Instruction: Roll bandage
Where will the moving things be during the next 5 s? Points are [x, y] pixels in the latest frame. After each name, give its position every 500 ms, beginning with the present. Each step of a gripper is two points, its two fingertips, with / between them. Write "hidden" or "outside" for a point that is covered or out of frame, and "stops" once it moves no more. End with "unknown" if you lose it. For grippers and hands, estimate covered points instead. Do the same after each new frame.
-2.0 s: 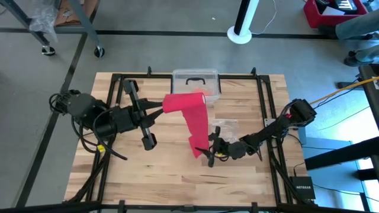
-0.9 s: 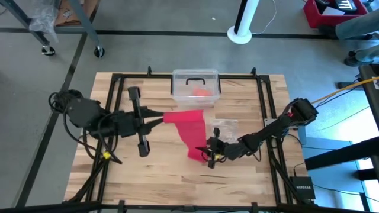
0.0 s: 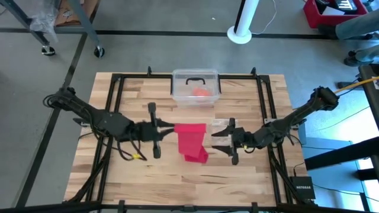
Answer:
red bandage: [191, 140] [190, 142] [189, 144] [189, 146] [190, 146] [192, 146] [192, 145] [187, 140] [186, 131] [185, 135] [185, 137]
robot's left gripper: [180, 127]/[180, 127] [178, 129]/[178, 129] [178, 136]/[178, 136] [178, 137]/[178, 137] [176, 126]/[176, 126] [178, 122]/[178, 122] [179, 121]/[179, 121] [183, 128]/[183, 128] [181, 139]/[181, 139] [179, 141]/[179, 141] [180, 136]/[180, 136]
robot's right gripper: [212, 146]/[212, 136] [201, 145]/[202, 135] [195, 142]/[197, 132] [189, 143]/[190, 140] [194, 163]/[194, 163] [197, 179]/[197, 179] [195, 171]/[195, 171] [188, 130]/[188, 130] [184, 106]/[184, 106] [188, 110]/[188, 110] [188, 116]/[191, 107]

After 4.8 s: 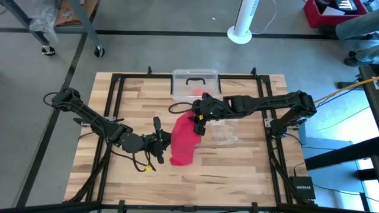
red bandage: [185, 138] [185, 134] [184, 140] [183, 143] [184, 142] [185, 141] [188, 133] [192, 123] [195, 116] [194, 124] [194, 132]
robot's left gripper: [180, 137]/[180, 137] [180, 135]/[180, 135] [180, 134]/[180, 134] [180, 133]/[180, 134] [181, 134]/[181, 134] [181, 133]/[181, 133] [181, 133]/[181, 134] [181, 134]/[181, 134] [180, 145]/[180, 145] [172, 161]/[172, 161] [170, 165]/[170, 165]
robot's right gripper: [188, 118]/[190, 112] [188, 119]/[191, 109] [192, 114]/[196, 106] [205, 127]/[208, 118] [202, 156]/[203, 144] [196, 150]/[197, 139] [189, 152]/[189, 150] [194, 144]/[194, 143] [201, 80]/[201, 80] [201, 82]/[204, 79] [205, 100]/[210, 90]

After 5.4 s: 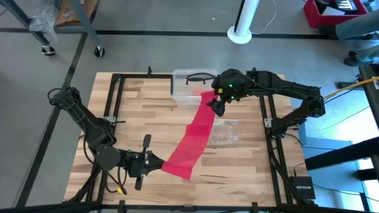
red bandage: [194, 138] [187, 146] [178, 152] [176, 138] [180, 139] [182, 142] [182, 146] [182, 147] [182, 146] [182, 146] [182, 142]
robot's left gripper: [169, 165]/[169, 165] [170, 160]/[170, 160] [166, 155]/[166, 155] [156, 123]/[156, 123] [162, 124]/[162, 124] [166, 128]/[166, 129] [166, 132]/[166, 132] [168, 132]/[168, 132] [168, 131]/[168, 131] [160, 138]/[160, 138] [166, 119]/[166, 120]
robot's right gripper: [206, 104]/[212, 94] [203, 101]/[209, 94] [208, 96]/[215, 87] [215, 112]/[220, 100] [210, 136]/[212, 125] [205, 147]/[203, 132] [192, 147]/[192, 131] [187, 152]/[187, 136] [185, 147]/[185, 142] [186, 138]/[186, 137] [186, 143]/[186, 143]

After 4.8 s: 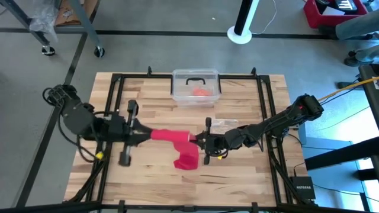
red bandage: [181, 146] [183, 135] [187, 145] [188, 146] [186, 133] [185, 127] [187, 131] [187, 139] [187, 148] stops
robot's left gripper: [161, 132]/[161, 132] [169, 113]/[169, 114] [174, 118]/[174, 119] [176, 134]/[176, 134] [181, 141]/[181, 141] stops
robot's right gripper: [186, 139]/[186, 139] [189, 154]/[189, 154] [195, 169]/[195, 169] [194, 160]/[194, 160] [184, 116]/[184, 116] [184, 94]/[184, 93] [185, 111]/[188, 103] [190, 120]/[194, 111] [194, 119]/[198, 110] [217, 142]/[219, 129] [208, 155]/[209, 142]

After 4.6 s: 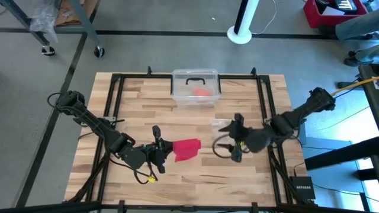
red bandage: [186, 149] [186, 148] [186, 148] [187, 147] [189, 155] [191, 141] [193, 139] [191, 148] [190, 147] [191, 142] [191, 146]
robot's left gripper: [180, 144]/[180, 144] [181, 142]/[181, 142] [181, 142]/[181, 142] [181, 142]/[181, 142] [181, 142]/[181, 142] [182, 149]/[182, 149] [177, 166]/[177, 166] [177, 167]/[177, 167] [176, 162]/[176, 162] [180, 152]/[180, 152] [180, 153]/[180, 153]
robot's right gripper: [217, 145]/[219, 131] [205, 155]/[206, 143] [199, 159]/[199, 146] [196, 162]/[195, 151] [196, 165]/[196, 164] [197, 127]/[197, 126] [199, 101]/[199, 100] [201, 118]/[204, 107] [208, 137]/[209, 123] [201, 157]/[202, 142] [192, 157]/[193, 143]

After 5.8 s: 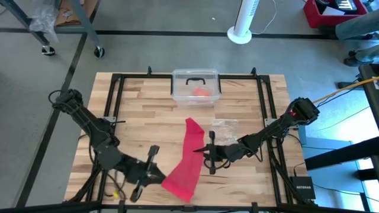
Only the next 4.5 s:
red bandage: [187, 165] [189, 151] [189, 146] [189, 146] [189, 146] [191, 154] [192, 160] [193, 163] [191, 147] [192, 138]
robot's left gripper: [169, 184]/[169, 185] [175, 158]/[175, 158] [176, 156]/[176, 156] [176, 156]/[176, 156] [176, 155]/[176, 156] [175, 141]/[175, 141] [182, 139]/[182, 139] [187, 146]/[187, 146] [186, 152]/[186, 152] [186, 151]/[186, 152]
robot's right gripper: [193, 152]/[193, 151] [192, 155]/[192, 154] [190, 160]/[190, 151] [189, 158]/[189, 152] [189, 158]/[189, 158] [194, 179]/[194, 178] [197, 194]/[197, 193] [192, 172]/[192, 171] [184, 127]/[184, 127] [185, 106]/[186, 106]

